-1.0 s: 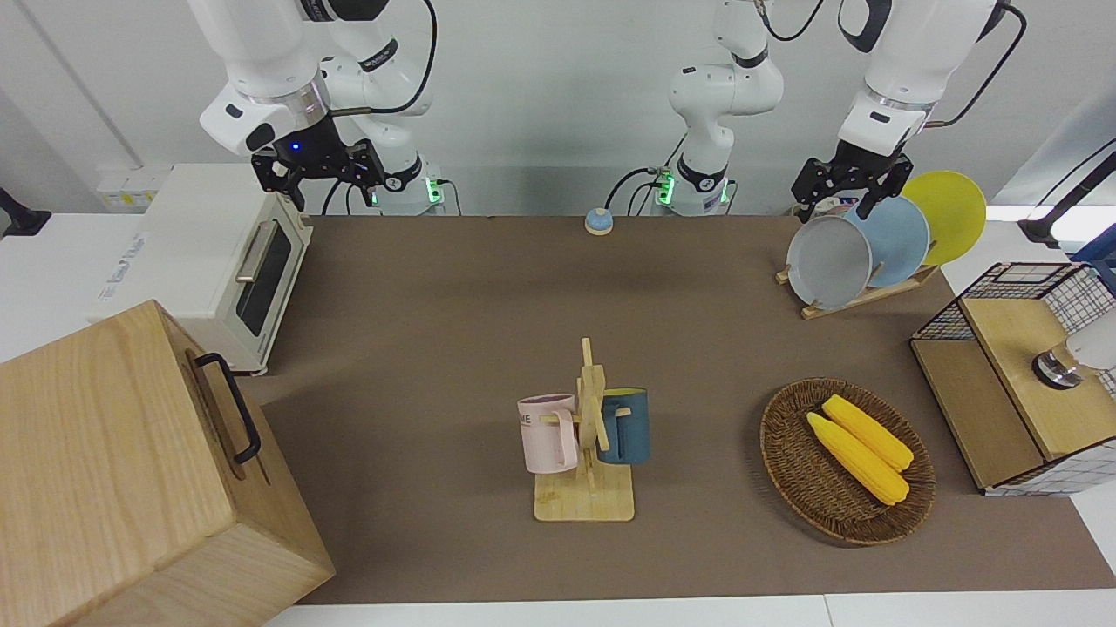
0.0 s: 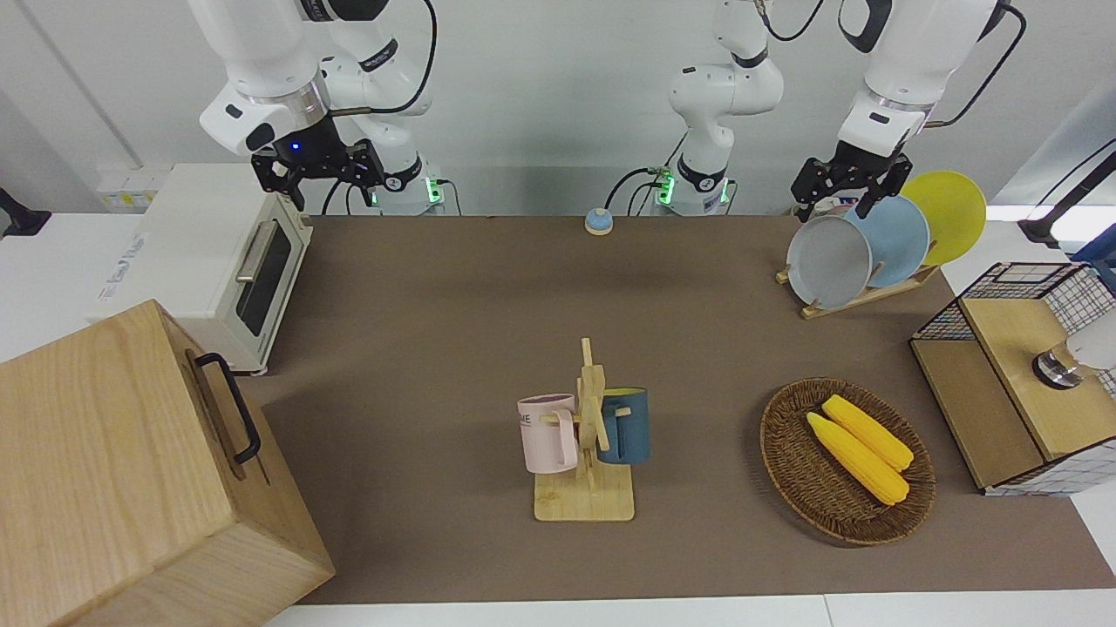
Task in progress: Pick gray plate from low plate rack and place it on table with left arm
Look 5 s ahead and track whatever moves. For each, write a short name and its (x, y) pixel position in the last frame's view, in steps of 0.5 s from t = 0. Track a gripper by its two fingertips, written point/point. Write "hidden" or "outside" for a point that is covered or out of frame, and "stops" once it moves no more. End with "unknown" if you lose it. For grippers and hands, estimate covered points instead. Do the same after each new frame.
robot's left gripper: (804, 219)/(858, 215) (825, 216)/(880, 211) (848, 213)/(904, 208) (846, 223)/(899, 217) (839, 238)/(889, 232) (846, 240)/(891, 234) (842, 242)/(879, 236) (858, 240)/(866, 239) (862, 239)/(867, 239) (873, 232)/(878, 232) (884, 224)/(886, 224)

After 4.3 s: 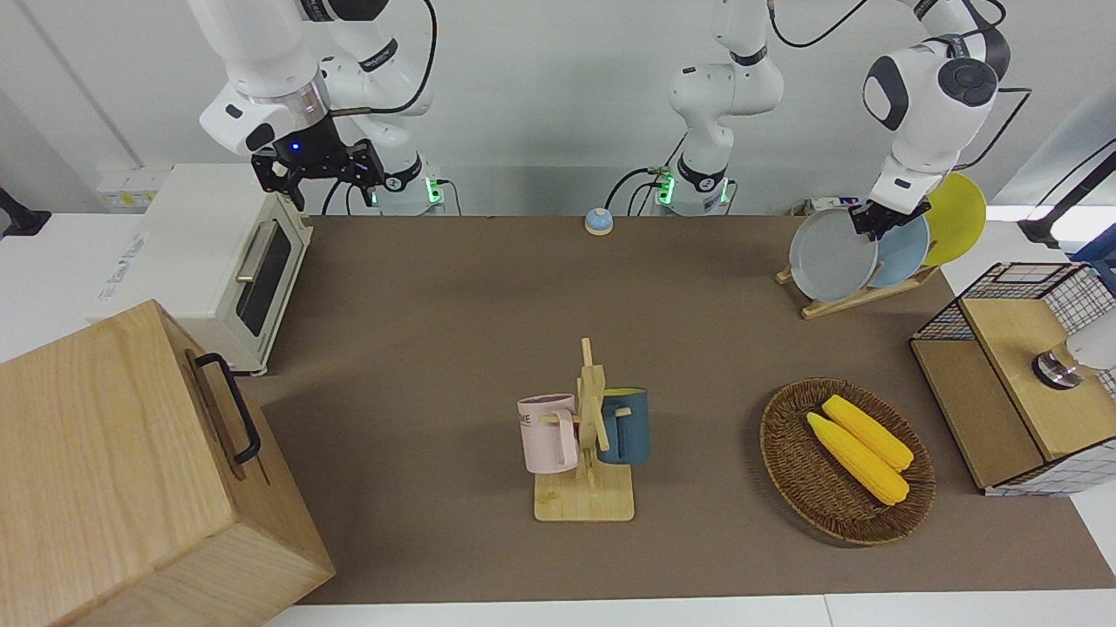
gray plate: (834, 254) (819, 252) (804, 249) (781, 249) (754, 254) (729, 258) (713, 260) (701, 262) (695, 271) (691, 279) (689, 282)
robot's left gripper: (869, 236)/(874, 235) (883, 225)/(884, 225) (881, 221)/(883, 221) (826, 229)/(828, 228) (797, 239)/(798, 239) (769, 242)/(770, 242) (747, 243)/(748, 242) (739, 247)/(741, 247) (732, 258)/(734, 258) (730, 262)/(736, 260) (726, 265)/(750, 261)

